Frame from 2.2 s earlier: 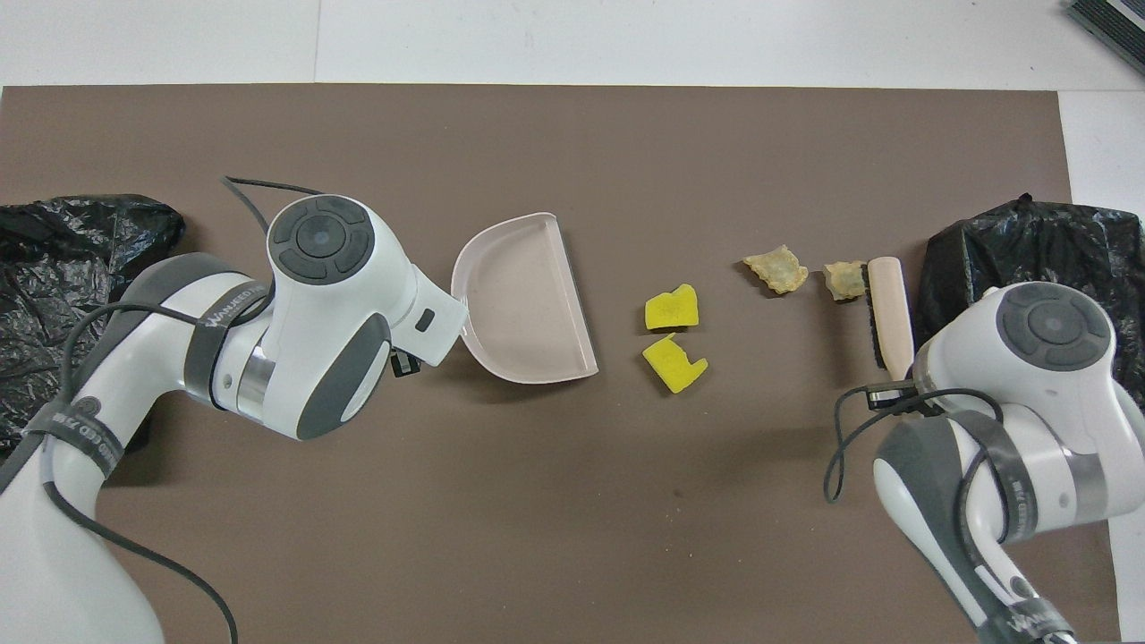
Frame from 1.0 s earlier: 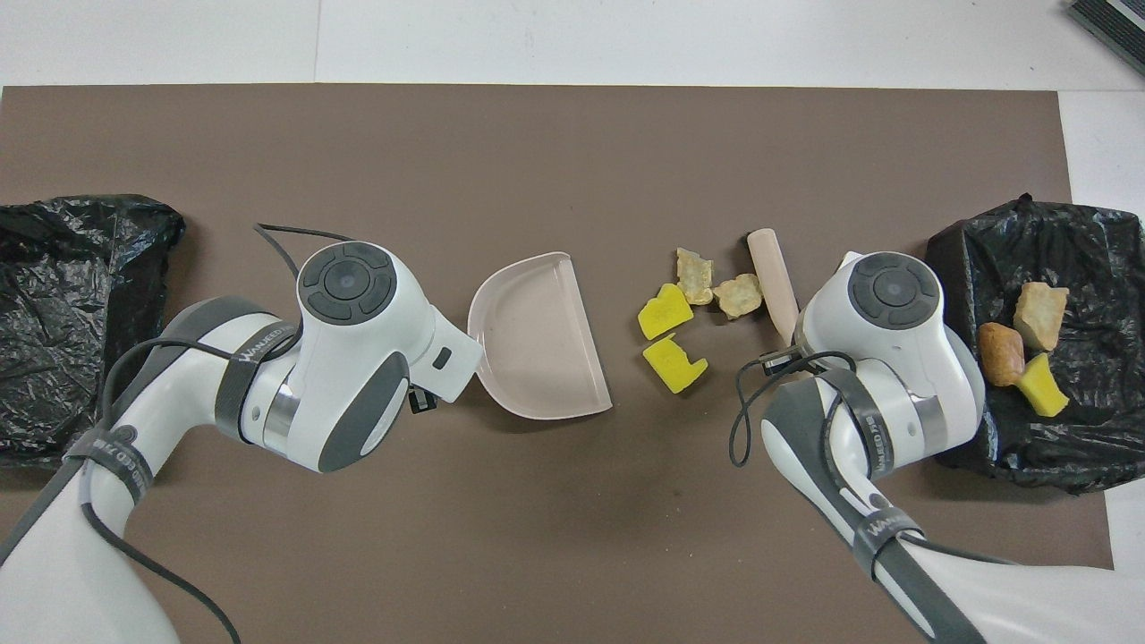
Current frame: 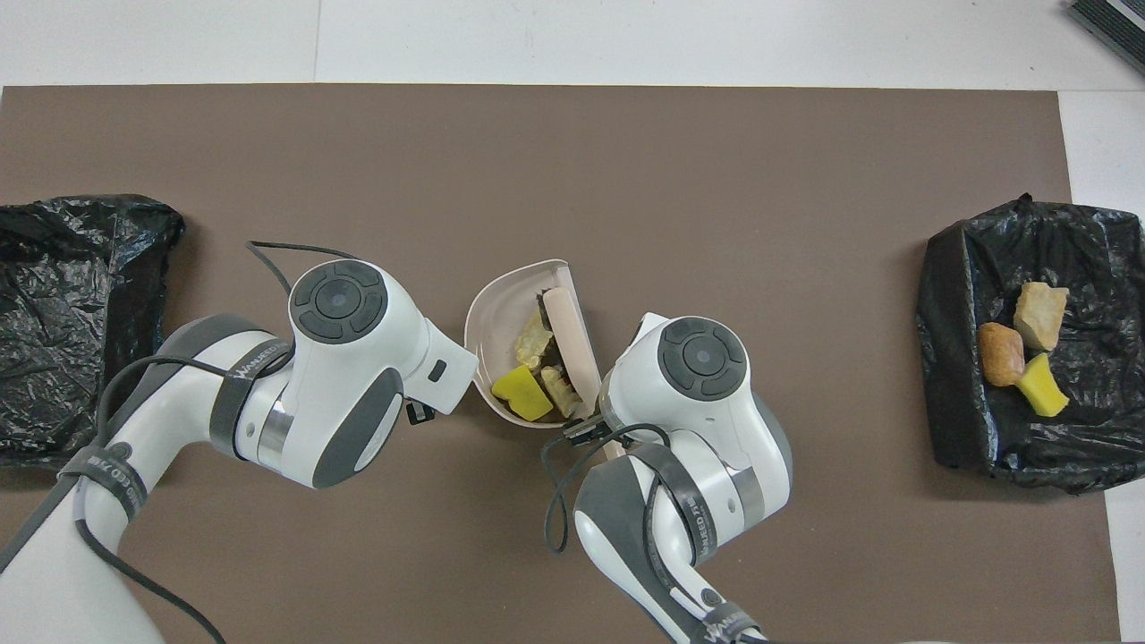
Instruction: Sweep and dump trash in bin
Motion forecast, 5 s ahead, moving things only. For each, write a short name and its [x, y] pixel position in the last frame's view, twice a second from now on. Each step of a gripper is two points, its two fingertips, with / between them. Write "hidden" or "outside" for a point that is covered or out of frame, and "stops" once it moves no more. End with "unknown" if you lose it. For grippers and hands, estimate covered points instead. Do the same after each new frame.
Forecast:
beige dustpan: [515, 349] [512, 343] [510, 343] [510, 343] [508, 343] [488, 330] [470, 318] [452, 343] [429, 373] [425, 431] [447, 438]
beige hand brush: [583, 381] [555, 372] [644, 403] [684, 435] [615, 450] [568, 442] [535, 430] [579, 435] [636, 445] [606, 469] [531, 485]
yellow sponge piece: [521, 392] [503, 376] [507, 376] [508, 376] [508, 376] [488, 363] [470, 352] [450, 374] [424, 400] [422, 458] [438, 466]
yellow sponge piece with green backing: [580, 404] hidden [617, 406] [617, 406] hidden hidden [558, 398] [553, 419] [553, 427] [542, 431] [492, 438]
pale bread piece: [535, 336] [524, 333] [524, 328] [524, 327] [524, 327] [500, 313] [480, 302] [466, 321] [448, 343] [445, 396] [452, 405]
bread piece with orange crust: [556, 385] [532, 381] [548, 380] [553, 379] [554, 377] [530, 361] [509, 345] [495, 368] [476, 396] [469, 456] [477, 470]
robot's left gripper: [425, 386]/[420, 365] [425, 386]/[418, 366] [425, 387]/[417, 366] [424, 388]/[417, 368] [423, 389]/[415, 369] [411, 383]/[403, 363] [385, 372]/[375, 352] [374, 364]/[365, 344] [317, 396]/[314, 373] [320, 464]/[318, 441] [357, 478]/[353, 456]
robot's right gripper: [612, 423]/[595, 430] [578, 417]/[560, 422] [667, 445]/[648, 448] [713, 484]/[694, 485] [629, 502]/[610, 503] [571, 490]/[551, 491] [542, 472]/[522, 472] [611, 451]/[591, 451] [668, 484]/[649, 485] [633, 519]/[614, 523] [542, 529]/[523, 532]

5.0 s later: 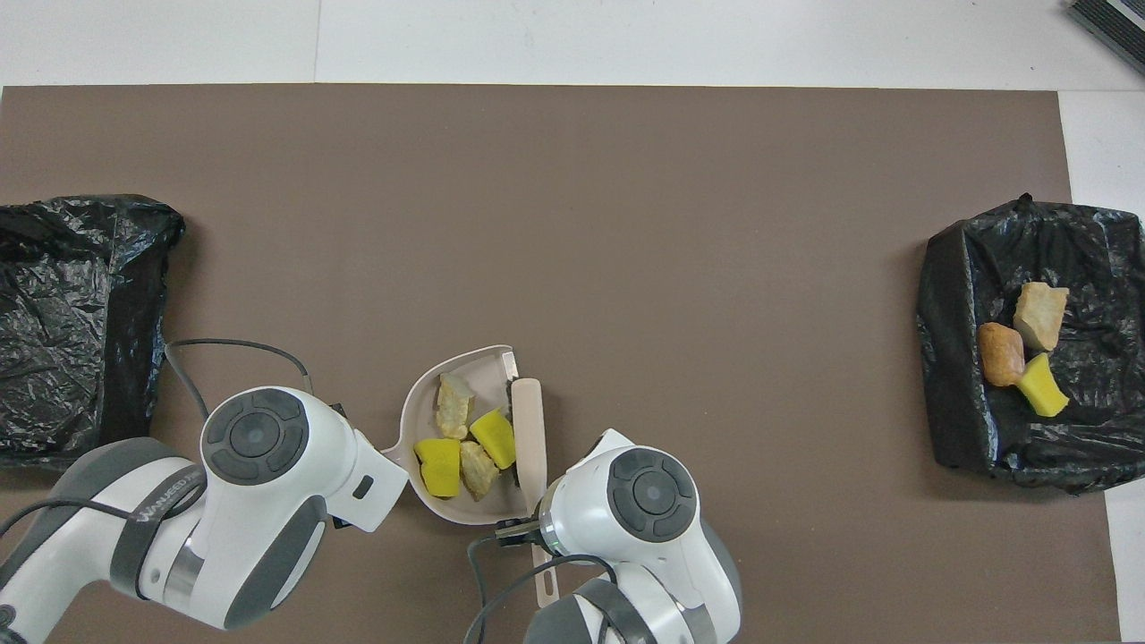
beige dustpan: [447, 438] [448, 431] [426, 391] [382, 339] [295, 295] [98, 290] [4, 320] [4, 372] hidden hidden [4, 253]
beige hand brush: [533, 485] [509, 484] [580, 467] [613, 469] [577, 515] [566, 532] stops
yellow sponge piece: [438, 465] [436, 466] [415, 421] [375, 370] [282, 330] [81, 331] hidden hidden hidden hidden hidden
yellow sponge piece with green backing: [496, 437] [452, 444] [475, 380] [432, 322] [345, 272] [159, 270] [20, 310] [3, 348] [2, 337] [20, 336] [51, 328]
pale bread piece: [453, 404] [443, 413] [416, 375] [371, 325] [280, 277] [89, 272] hidden hidden hidden hidden [11, 312]
bread piece with orange crust: [478, 469] [463, 481] [449, 429] [414, 377] [329, 336] [134, 336] [2, 370] hidden hidden hidden [31, 386]
robot's left gripper: [356, 478]/[352, 455] [359, 479]/[353, 456] [336, 458]/[325, 438] [299, 423]/[285, 405] [197, 395]/[181, 376] outside outside outside outside outside outside
robot's right gripper: [549, 529]/[530, 533] [516, 534]/[497, 536] [603, 521]/[583, 525] [633, 521]/[612, 524] [592, 573]/[573, 574] [585, 581]/[557, 584] [643, 541]/[565, 550] [766, 447]/[681, 469] [938, 351]/[852, 379] [1059, 314]/[965, 322] [1086, 312]/[987, 309]

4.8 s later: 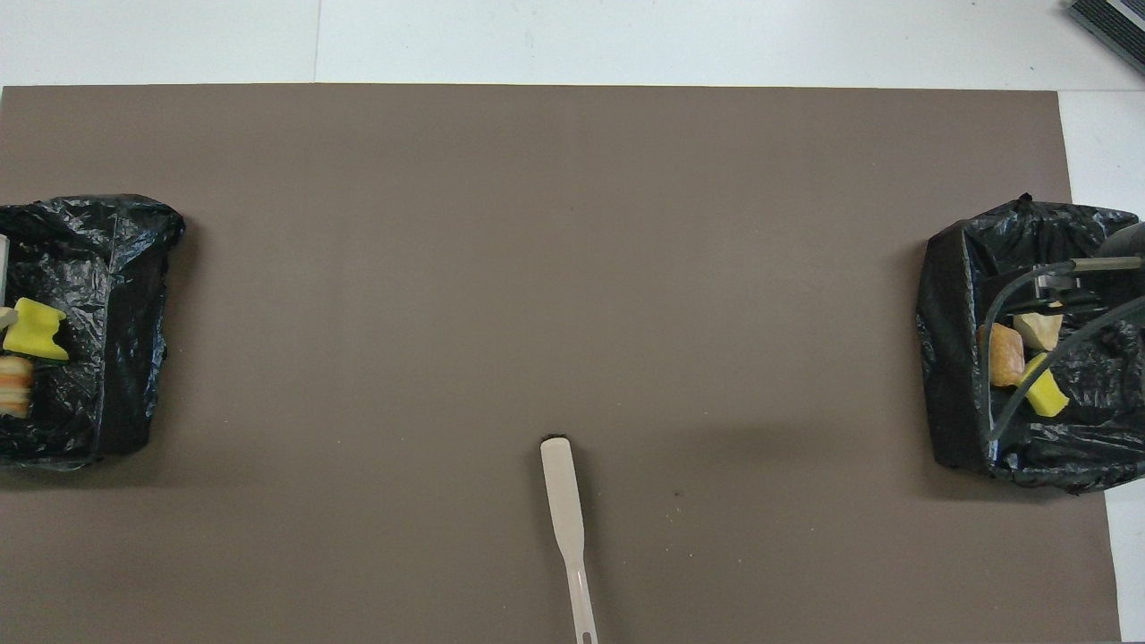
beige dustpan: [2, 272] [5, 233] hidden [14, 200] [66, 179] [254, 183] [479, 213] [536, 249] [568, 276] stops
yellow sponge piece: hidden [2, 349] [15, 337] [21, 331] [21, 331] hidden [21, 331] stops
yellow sponge piece with green backing: [36, 329] [66, 327] [74, 319] stops
pale bread piece: [4, 318] [20, 306] [34, 363] [42, 388] stops
bread piece with orange crust: [11, 385] [52, 388] [53, 292] [54, 249] [54, 249] hidden [54, 249] stops
robot's left gripper: outside outside outside outside outside [183, 293]/[157, 274] [447, 318]/[423, 309] [536, 339]/[513, 337] [577, 362]/[555, 361] [589, 354]/[530, 353] [506, 311]/[435, 320]

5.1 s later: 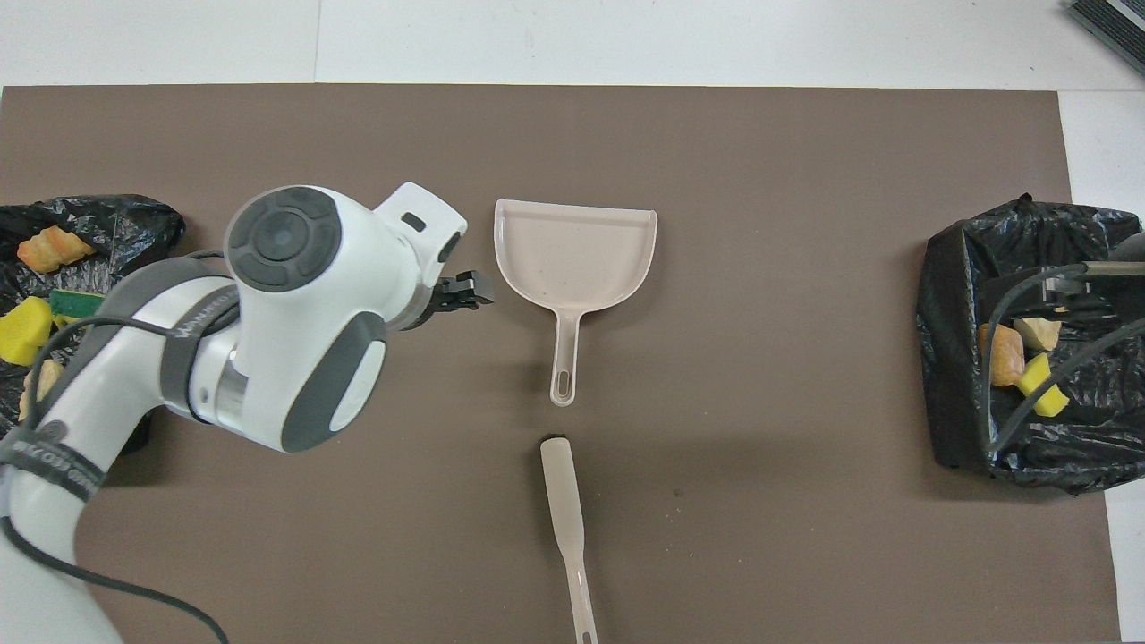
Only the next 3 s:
robot's left gripper: [472, 298]/[400, 311] [324, 310]/[242, 325] [220, 322]/[138, 336] [141, 328]/[53, 340] [89, 318]/outside [72, 331]/outside [73, 327]/outside

